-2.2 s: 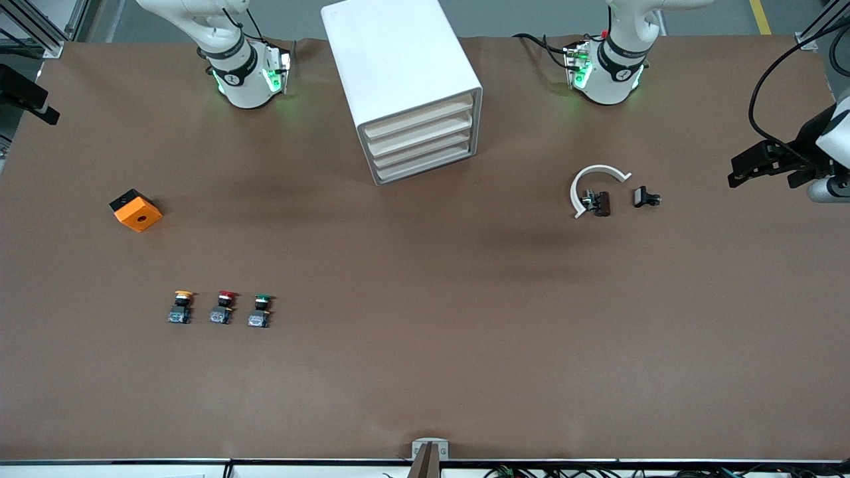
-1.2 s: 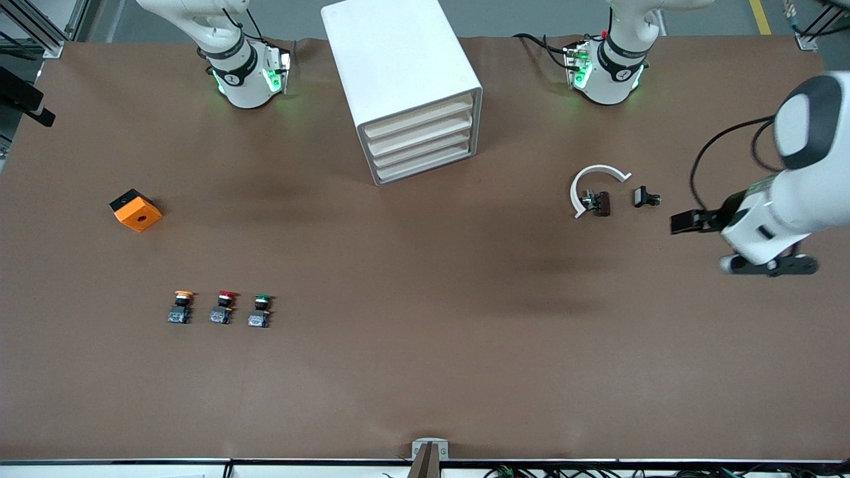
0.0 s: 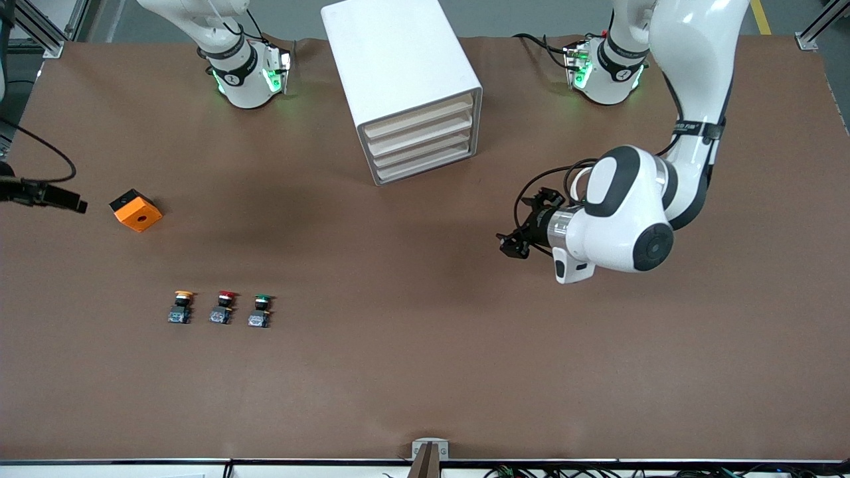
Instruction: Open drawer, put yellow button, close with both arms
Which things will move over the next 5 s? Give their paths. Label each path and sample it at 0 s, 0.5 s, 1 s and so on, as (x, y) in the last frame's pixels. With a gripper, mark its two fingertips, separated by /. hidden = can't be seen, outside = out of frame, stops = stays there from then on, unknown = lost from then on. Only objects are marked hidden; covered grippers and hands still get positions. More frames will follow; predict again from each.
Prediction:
yellow push button: (181, 307) (181, 307) (181, 307) (181, 307) (181, 307) (181, 307) (177, 307) (183, 298) (230, 277) (300, 244) (355, 208)
white drawer: (405, 73) (405, 73) (405, 73) (405, 73) (405, 73) (405, 73) (405, 73) (417, 105) (431, 140) (433, 147) (433, 147)
robot's left gripper: (500, 235)/(522, 202) (480, 193)/(494, 157) (473, 162)/(482, 132) (459, 143)/(462, 128) (449, 120)/(452, 109) (446, 101)/(447, 93) (448, 101)/(448, 99) (461, 131)/(461, 128) (477, 162)/(478, 158) (478, 169)/(482, 156) (486, 193)/(501, 161)
robot's right gripper: (35, 201)/(82, 207) (63, 263)/(107, 269) (120, 298)/(157, 303) (147, 313)/(182, 315) (157, 315)/(191, 317) (161, 314)/(193, 316) (167, 314)/(182, 315) (168, 306)/(183, 308) (221, 284)/(236, 291) (302, 241)/(316, 252) (386, 185)/(399, 196)

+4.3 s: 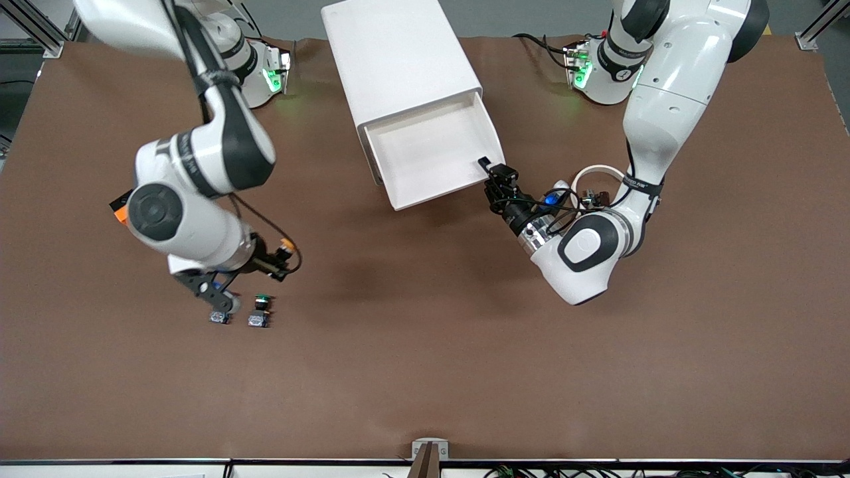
yellow push button: (280, 258) (335, 221) (390, 185) (432, 159) (430, 166) stops
white drawer: (433, 147) (433, 147) (433, 147) (433, 147) (433, 147) (433, 147) (433, 147) (433, 147) (433, 147) (433, 147) (422, 117)
robot's left gripper: (479, 165)/(480, 158) (481, 185)/(492, 157) (499, 209)/(523, 176) (524, 248)/(556, 225) (541, 299)/(573, 282) (556, 311)/(589, 293) (533, 286)/(569, 272) (491, 259)/(528, 248) (464, 238)/(500, 226) (440, 215)/(476, 203) (419, 192)/(455, 180)
robot's right gripper: (269, 261)/(283, 270) (359, 205)/(373, 216) (411, 161)/(424, 172) (420, 151)/(433, 162) (412, 140)/(441, 165) (362, 145)/(400, 170) (225, 178)/(273, 195) (85, 200)/(138, 202) (63, 205)/(114, 207) (43, 206)/(95, 207) (34, 204)/(86, 205)

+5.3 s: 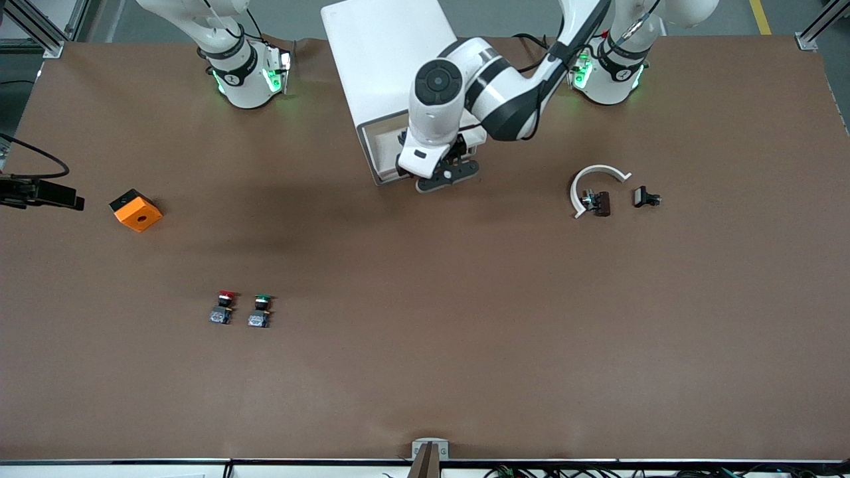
robot's left gripper: (411, 174)/(447, 162) (401, 158)/(437, 146) (392, 146)/(427, 134) (389, 142)/(423, 128) (389, 144)/(423, 130) (418, 202)/(453, 184) (514, 232)/(555, 217) (615, 200)/(661, 187) (699, 179)/(749, 172) (705, 175)/(754, 171) (691, 171)/(738, 168)
robot's right gripper: (28, 203)/(81, 204) (20, 187)/(74, 188) (6, 179)/(63, 177) outside/(42, 151) outside/(51, 144) (2, 135)/(57, 133) (1, 134)/(57, 132) outside/(57, 127) stops

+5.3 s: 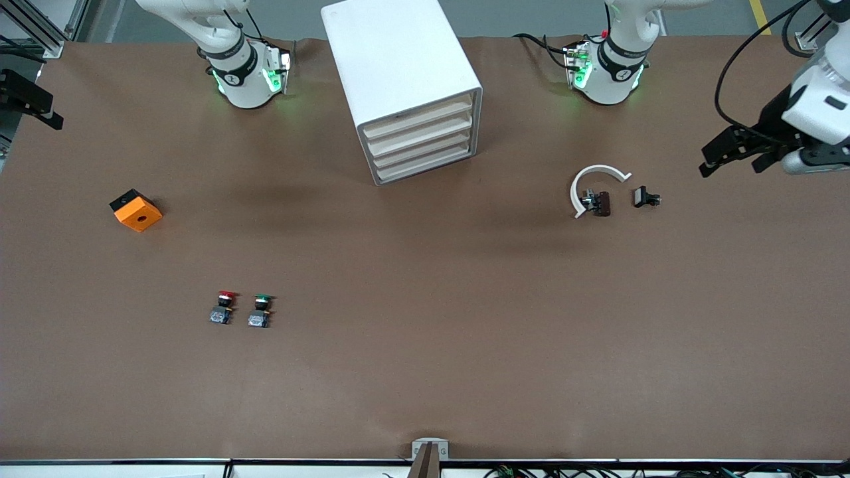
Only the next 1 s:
robot's left gripper: (704, 174)/(753, 170) (739, 156)/(792, 151) (735, 153)/(788, 149)

